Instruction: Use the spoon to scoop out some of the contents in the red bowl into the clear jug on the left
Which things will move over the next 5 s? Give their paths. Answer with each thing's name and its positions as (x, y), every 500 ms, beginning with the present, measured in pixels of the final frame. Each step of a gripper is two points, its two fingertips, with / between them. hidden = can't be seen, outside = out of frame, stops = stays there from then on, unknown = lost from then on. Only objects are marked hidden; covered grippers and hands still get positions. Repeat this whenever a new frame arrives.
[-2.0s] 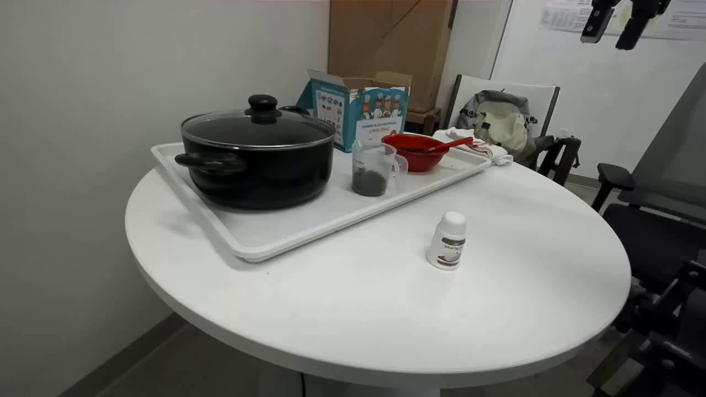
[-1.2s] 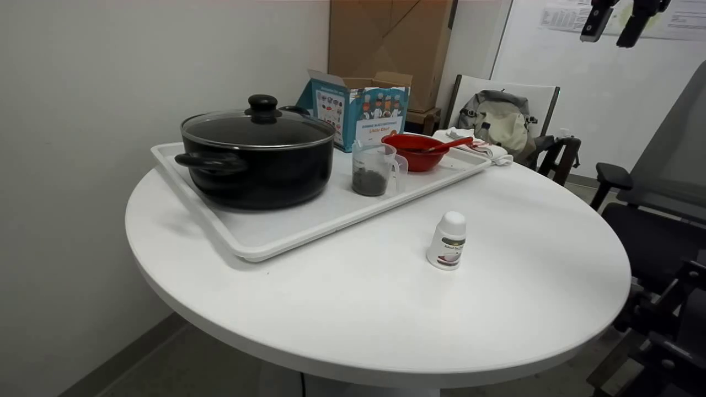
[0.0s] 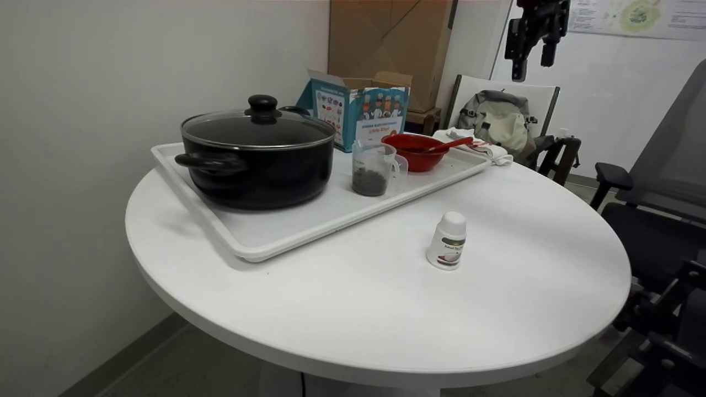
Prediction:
gripper: (545, 66)/(518, 82) (527, 94)/(507, 111) (501, 110)/(486, 127) (482, 132)/(470, 148) (472, 138)/(464, 150) (467, 130)/(463, 139) (465, 138)/(461, 148) (465, 148)/(464, 153) (467, 146)/(466, 148) (469, 141)/(469, 144) (467, 139)/(468, 142)

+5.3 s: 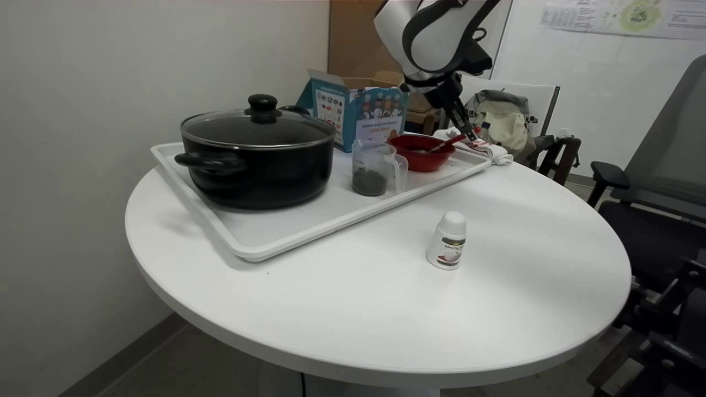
red-handled spoon: (446, 144) (450, 148) (455, 152) (459, 156) (456, 157) (449, 155) (441, 153) (444, 155) (447, 156) (441, 155) (435, 152)
gripper: (471, 136)/(473, 140) (484, 133)/(487, 138) (487, 143)/(490, 148) (483, 151)/(484, 155) (483, 157)/(483, 160) (475, 157)/(474, 160) (468, 157)/(466, 159) (473, 159)/(470, 161) (480, 162)/(477, 163) (474, 162)/(471, 163) (465, 159)/(462, 160)

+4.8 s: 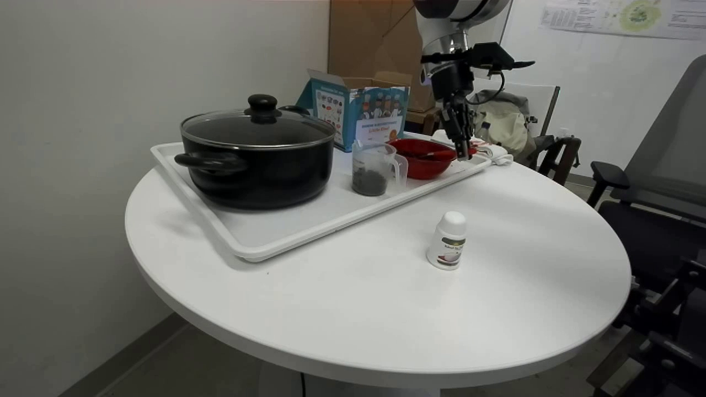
red-handled spoon: (437, 154) (432, 147) (429, 139) (429, 133) (428, 129) (424, 129) (417, 133) (413, 136) (412, 138) (411, 141) (408, 143)
portion of dark beans: (410, 153) (402, 146) (396, 138) (395, 131) (392, 126) (386, 128) (379, 133) (374, 137) (373, 141) (373, 144) (370, 147)
gripper: (468, 161)/(465, 162) (463, 154)/(460, 155) (463, 148)/(460, 148) (464, 140)/(461, 140) (466, 135)/(463, 135) (464, 134)/(461, 134) (457, 139)/(454, 139) (453, 141)/(450, 142) (454, 144)/(451, 145) stops

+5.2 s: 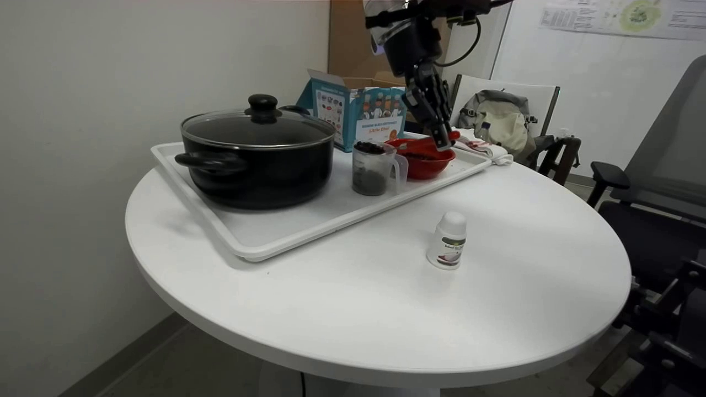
red-handled spoon: (407, 143) (412, 141) (421, 136) (419, 134) (421, 130) (422, 127) (422, 124) (424, 121) (423, 119) (420, 115) (418, 111)
portion of dark beans: (370, 148) (375, 146) (384, 141) (380, 142) (379, 142) (377, 148) (372, 164) (370, 174) stops
gripper: (449, 147)/(446, 150) (452, 142)/(448, 147) (462, 134)/(458, 139) (460, 132)/(457, 137) (458, 129)/(455, 134) (462, 124)/(459, 131) (461, 119)/(459, 126) (464, 113)/(462, 120) (464, 110)/(462, 118) (460, 104)/(459, 112) (456, 96)/(456, 105)

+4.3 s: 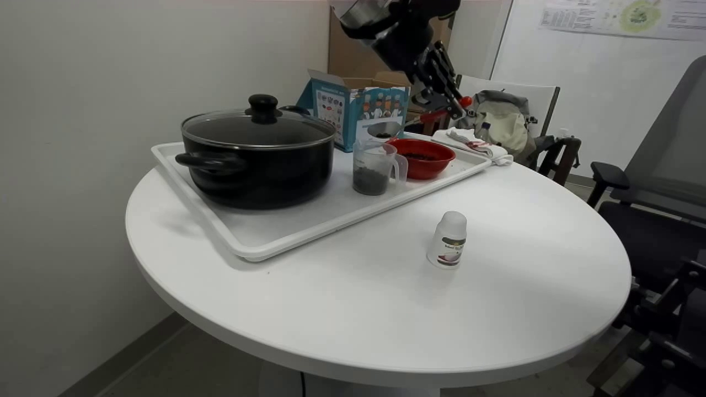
red-handled spoon: (420, 117) (419, 113) (418, 108) (422, 97) (452, 87) (480, 105) (469, 119) (456, 132) (445, 142) (434, 152) (429, 154)
gripper: (460, 108)/(459, 115) (458, 97)/(457, 106) (457, 97)/(457, 105) (461, 91)/(459, 99) (491, 89)/(485, 95) (516, 107)/(509, 112) (507, 125)/(501, 129) (487, 133)/(481, 136) (476, 142)/(470, 145) (463, 159)/(457, 161) (467, 165)/(449, 174)

